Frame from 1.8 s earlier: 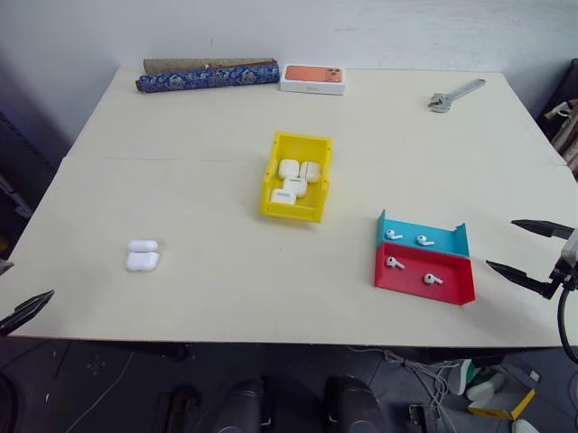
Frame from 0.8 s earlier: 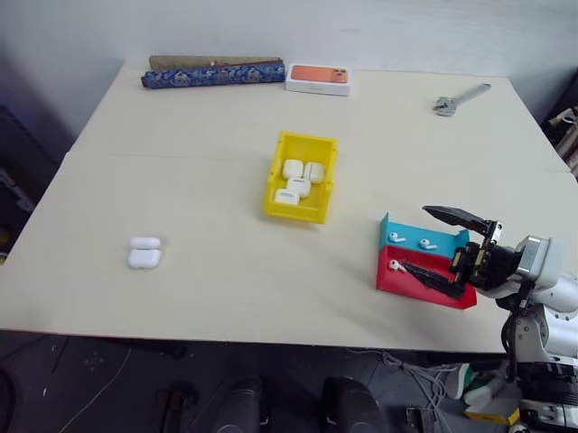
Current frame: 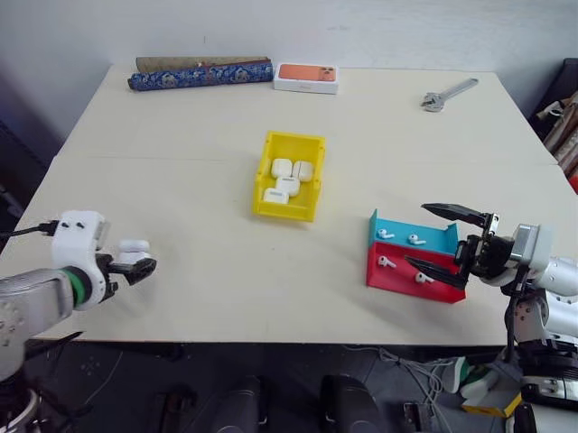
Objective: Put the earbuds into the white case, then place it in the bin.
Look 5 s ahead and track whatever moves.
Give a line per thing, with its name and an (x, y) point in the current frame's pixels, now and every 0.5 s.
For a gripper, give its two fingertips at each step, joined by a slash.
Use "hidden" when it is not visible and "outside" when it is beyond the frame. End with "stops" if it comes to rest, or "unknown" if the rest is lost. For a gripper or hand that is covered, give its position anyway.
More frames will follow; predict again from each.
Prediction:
white earbud charging case: (134, 255) (139, 252) (146, 249) (144, 251) (175, 233) (276, 265) (318, 266) (322, 271) (326, 280) stops
white earbud: (424, 278) (427, 280) (431, 282) (426, 279) (429, 280) (431, 280) (437, 284) stops
white earbud: (415, 240) (421, 242) (425, 243) (419, 241) (422, 242) (424, 242) (430, 245) stops
left gripper: (156, 262)/(116, 260) (161, 260)/(121, 257) (167, 255)/(129, 251) (163, 256)/(127, 253) (193, 247)/(164, 231) (293, 296)/(268, 249) (334, 295)/(310, 247) (337, 299)/(316, 253) (340, 308)/(320, 262) stops
right gripper: (404, 257)/(421, 205) (407, 258)/(425, 207) (409, 259)/(427, 209) (409, 259)/(428, 210) (439, 250)/(463, 202) (512, 312)/(543, 275) (459, 302)/(476, 260) (432, 292)/(435, 268) (430, 292)/(432, 274) stops

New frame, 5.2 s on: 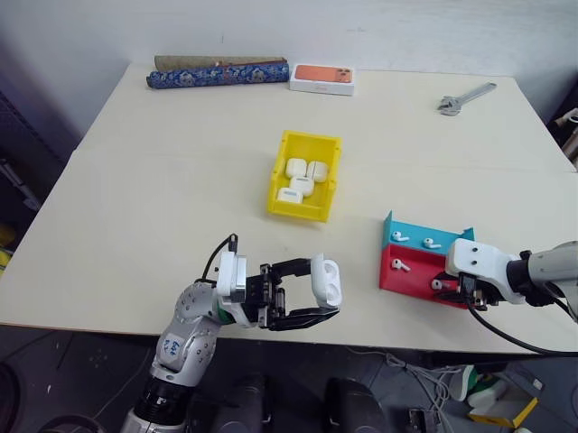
white earbud charging case: (326, 281) (325, 282) (333, 264) (334, 240) (337, 234) (341, 227) (341, 229) (331, 235) (315, 242) (308, 245) (316, 246)
white earbud: (440, 285) (442, 287) (402, 209) (362, 202) (358, 202) (353, 201) (355, 210) (343, 222) (323, 232) (314, 237) (322, 237)
white earbud: (431, 244) (431, 244) (428, 242) hidden hidden hidden hidden hidden hidden (420, 238) (433, 244)
left gripper: (340, 310)/(320, 263) (339, 311)/(320, 264) (346, 295)/(327, 246) (348, 275)/(327, 229) (353, 267)/(331, 225) (358, 259)/(335, 221) (358, 260)/(335, 223) (345, 265)/(325, 227) (328, 271)/(311, 233) (320, 273)/(304, 235) (329, 273)/(313, 236)
right gripper: (433, 293)/(434, 277) (434, 290)/(437, 281) (393, 212)/(398, 199) (353, 206)/(357, 189) (349, 206)/(353, 188) (343, 206)/(347, 188) (346, 215)/(351, 197) (397, 241)/(411, 216) (477, 273)/(505, 244) (480, 250)/(504, 207) (428, 232)/(432, 210)

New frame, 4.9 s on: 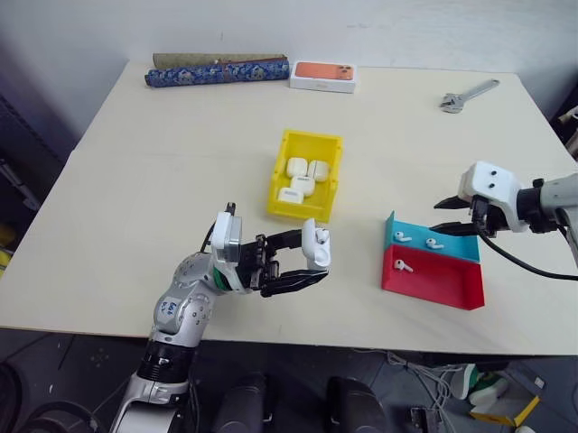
white earbud charging case: (316, 245) (317, 250) (317, 250) (317, 250) (317, 250) (317, 250) (317, 250) (334, 233) (346, 215) (348, 213) (347, 207)
white earbud: (322, 236) (322, 241) (322, 241) (322, 241) (322, 241) (322, 241) (322, 242) (340, 224) (351, 203) (355, 201) (352, 195)
white earbud: (433, 244) (431, 242) (426, 241) (424, 239) (423, 238) (422, 236) (422, 229) (396, 189) (366, 199) (359, 210) (357, 211)
left gripper: (329, 272)/(312, 235) (330, 277)/(313, 240) (330, 277)/(313, 240) (330, 277)/(313, 240) (330, 277)/(313, 240) (330, 277)/(313, 240) (329, 278)/(313, 241) (346, 259)/(330, 224) (360, 239)/(342, 206) (364, 237)/(345, 205) (363, 231)/(342, 199)
right gripper: (429, 228)/(433, 207) (426, 246)/(426, 225) (425, 246)/(424, 228) (424, 244)/(424, 232) (421, 242)/(422, 231) (418, 241)/(419, 230) (418, 234)/(420, 223) (392, 192)/(396, 181) (362, 203)/(367, 191) (354, 214)/(359, 202) (365, 252)/(365, 222)

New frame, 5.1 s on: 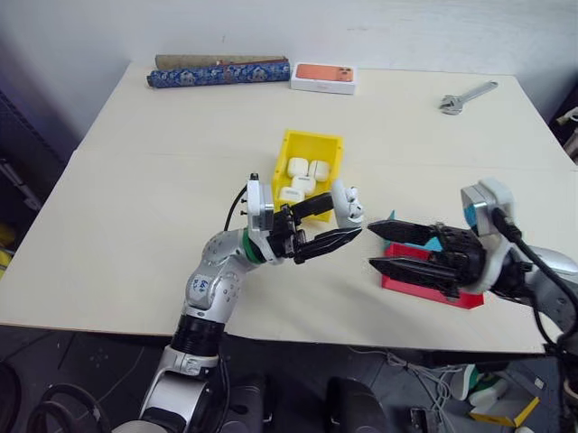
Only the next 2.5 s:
white earbud charging case: (347, 205) (346, 227) (344, 236) (331, 213) (298, 157) (295, 192)
left gripper: (362, 229)/(341, 198) (356, 249)/(342, 215) (351, 256)/(340, 222) (340, 230)/(323, 202) (308, 174)/(285, 157) (292, 244)/(274, 206)
right gripper: (368, 261)/(367, 226) (343, 250)/(345, 236) (352, 246)/(355, 240) (421, 241)/(436, 228) (488, 248)/(542, 222) (464, 254)/(508, 218)

